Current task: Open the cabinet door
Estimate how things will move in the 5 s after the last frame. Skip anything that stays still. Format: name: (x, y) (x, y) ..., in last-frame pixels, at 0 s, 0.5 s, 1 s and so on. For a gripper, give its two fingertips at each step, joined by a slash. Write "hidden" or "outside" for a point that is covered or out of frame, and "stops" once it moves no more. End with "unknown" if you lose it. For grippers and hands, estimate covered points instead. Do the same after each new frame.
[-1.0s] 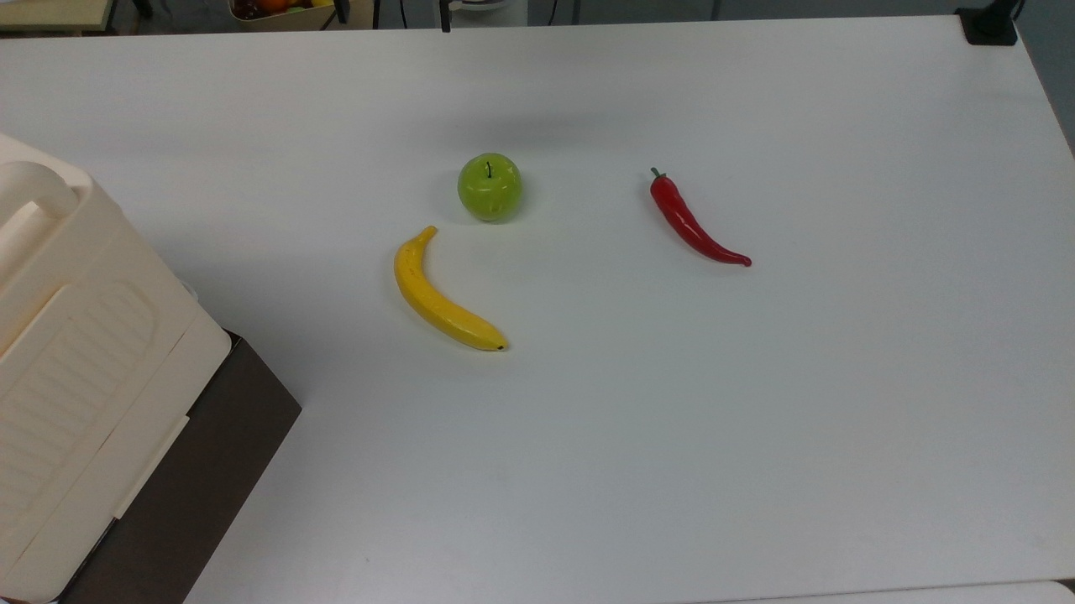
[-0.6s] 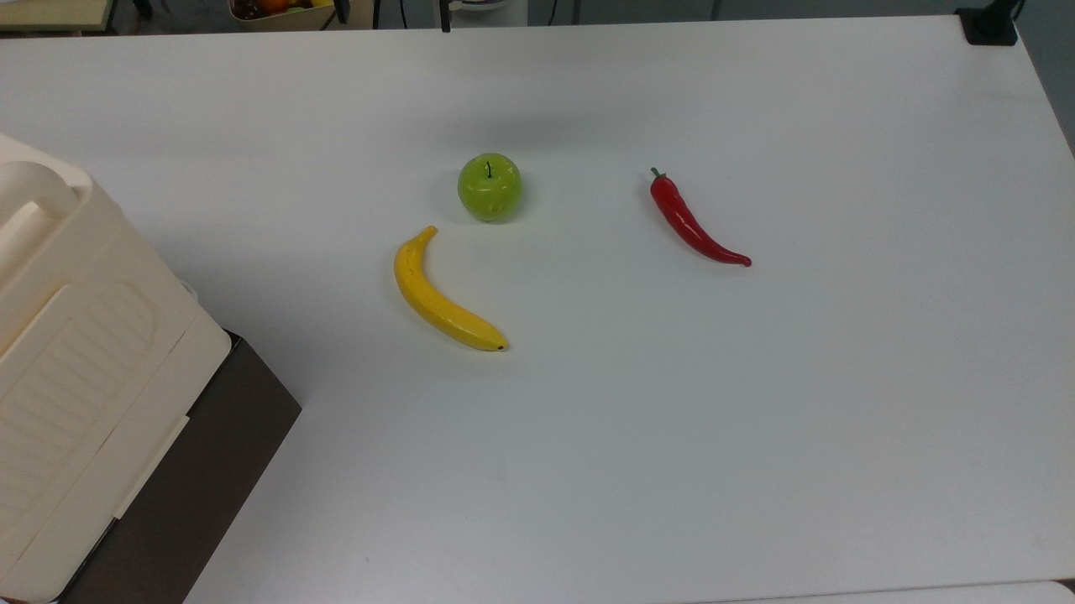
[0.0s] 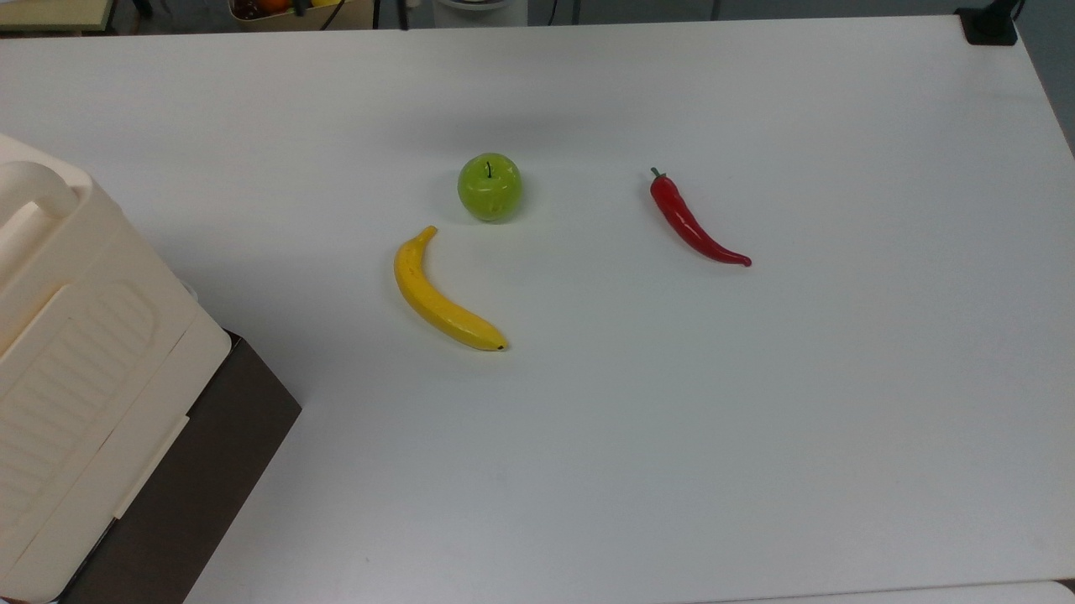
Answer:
gripper: (311, 15)/(406, 28) (226, 68)/(317, 101) (124, 126)/(213, 163) (99, 195)/(190, 231) (103, 224)/(173, 252) (120, 241)/(157, 255) (139, 249)/(153, 255) (139, 249)/(154, 254) (157, 223)/(171, 228) (154, 183)/(204, 205) (119, 97)/(212, 139)

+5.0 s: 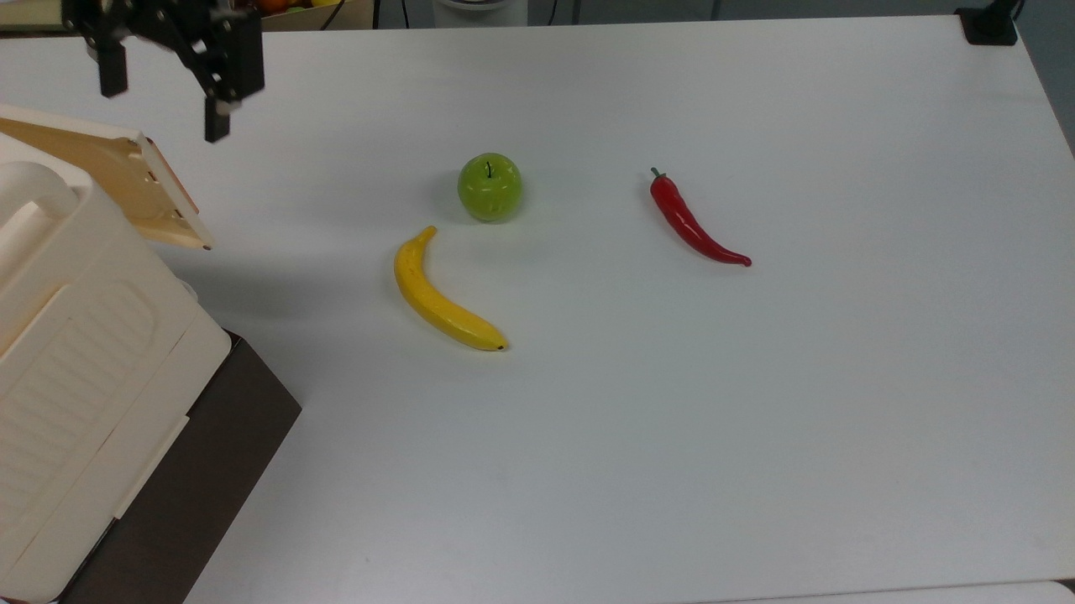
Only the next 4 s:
cream cabinet door: (61, 169) (62, 164) (64, 161) (70, 133) (64, 93) (51, 66) (34, 51) (22, 43) (15, 39)
gripper: (119, 97)/(212, 139) (38, 62)/(144, 104) (46, 138)/(150, 178) (80, 114)/(181, 156) (118, 58)/(221, 94) (162, 21)/(264, 39) (233, 35)/(332, 43) (378, 53)/(471, 57) (384, 7)/(475, 14)

